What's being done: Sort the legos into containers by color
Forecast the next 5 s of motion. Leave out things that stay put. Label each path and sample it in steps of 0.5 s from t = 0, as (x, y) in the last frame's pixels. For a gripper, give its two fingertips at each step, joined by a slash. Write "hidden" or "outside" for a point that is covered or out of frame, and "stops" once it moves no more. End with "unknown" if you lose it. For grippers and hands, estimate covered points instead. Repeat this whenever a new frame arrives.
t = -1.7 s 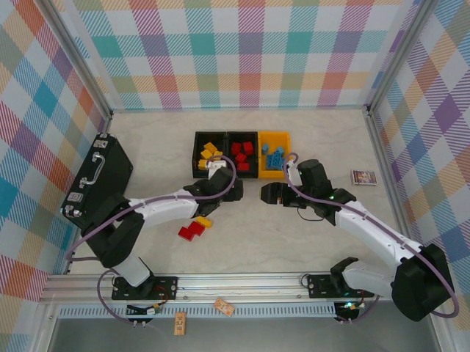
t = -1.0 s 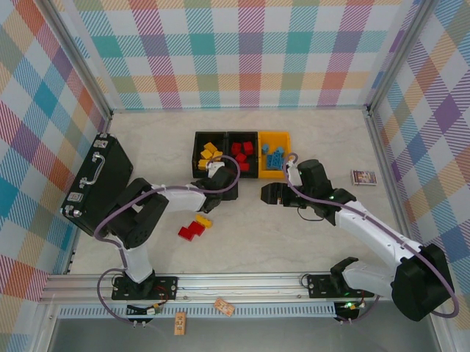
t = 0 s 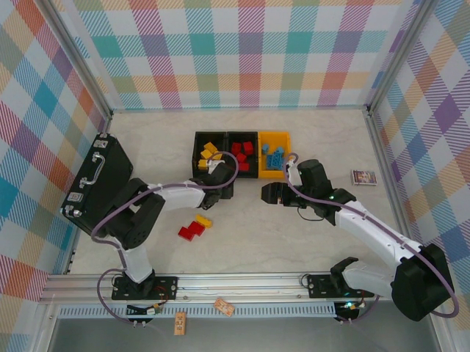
robot's left gripper: (211, 185)/(226, 186) (216, 186)/(231, 185) (244, 168)/(260, 168) (266, 151)/(281, 151) (264, 146)/(279, 145) (263, 145)/(281, 143) (264, 149)/(282, 148) (239, 171)/(258, 172) (202, 196)/(225, 198) (187, 212)/(213, 217) (192, 218)/(215, 222)
robot's right gripper: (261, 193)/(275, 194) (266, 191)/(280, 193) (284, 186)/(297, 192) (289, 187)/(302, 194) (293, 188)/(307, 195) (293, 187)/(307, 195) (292, 188)/(305, 195) (277, 196)/(289, 199) (259, 209)/(271, 208) (250, 219)/(262, 216) (250, 219)/(262, 216)

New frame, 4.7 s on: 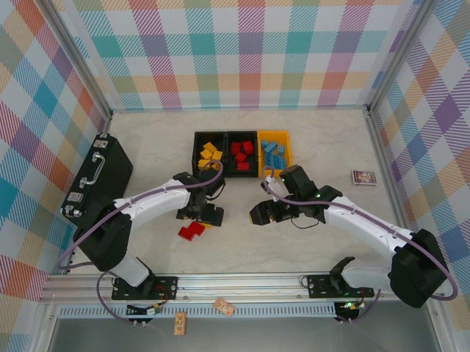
yellow lego brick: (203, 221) (203, 221) (203, 221) (206, 204) (209, 176) (213, 148) (214, 144) (216, 145) hidden (216, 145) (216, 145)
robot's left gripper: (189, 217)/(214, 222) (192, 219)/(214, 223) (197, 221)/(211, 223) (204, 196)/(219, 198) (204, 161)/(219, 161) (206, 144)/(220, 142) (204, 141)/(220, 136) (203, 147)/(220, 142) (197, 164)/(215, 160) (189, 208)/(209, 209) (189, 224)/(209, 230)
robot's right gripper: (250, 219)/(262, 216) (250, 219)/(263, 216) (250, 217)/(262, 214) (250, 213)/(262, 210) (250, 202)/(263, 200) (251, 199)/(264, 199) (252, 198)/(265, 198) (251, 196)/(265, 196) (250, 198)/(263, 197) (246, 213)/(258, 210) (249, 222)/(260, 218)

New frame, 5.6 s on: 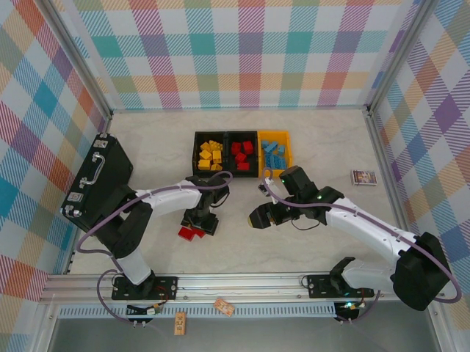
red lego brick: (198, 230) (205, 223) (225, 196) (241, 166) (243, 154) (247, 155) stops
robot's left gripper: (192, 227)/(207, 232) (197, 225)/(209, 229) (219, 192)/(231, 194) (239, 162)/(250, 163) (242, 148)/(253, 148) (241, 147)/(256, 147) (236, 151)/(253, 151) (200, 181)/(218, 177) (175, 220)/(192, 208) (174, 237)/(190, 223) (181, 234)/(190, 227)
robot's right gripper: (249, 223)/(260, 219) (249, 222)/(260, 218) (262, 204)/(274, 204) (266, 202)/(279, 202) (268, 202)/(281, 203) (268, 202)/(281, 203) (268, 202)/(281, 203) (257, 206)/(269, 204) (236, 212)/(248, 205) stops

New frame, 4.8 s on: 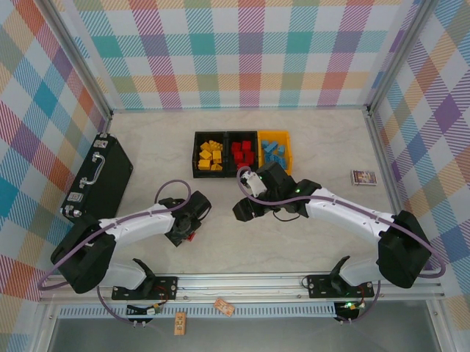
red lego brick: (187, 234) (187, 235) (214, 193) (236, 161) (239, 155) (237, 156) stops
robot's left gripper: (178, 237)/(190, 226) (182, 233)/(188, 228) (209, 190)/(216, 186) (233, 157)/(240, 154) (239, 144)/(247, 142) (238, 150)/(250, 147) (227, 146)/(246, 142) (174, 165)/(201, 160) (131, 184)/(157, 176) (142, 178)/(167, 173) (143, 177)/(168, 172)
robot's right gripper: (235, 213)/(247, 206) (236, 212)/(248, 204) (256, 198)/(269, 195) (271, 194)/(285, 195) (276, 194)/(290, 196) (276, 194)/(290, 196) (275, 187)/(295, 190) (288, 167)/(314, 172) (327, 173)/(353, 179) (316, 171)/(341, 173) (313, 170)/(338, 172)

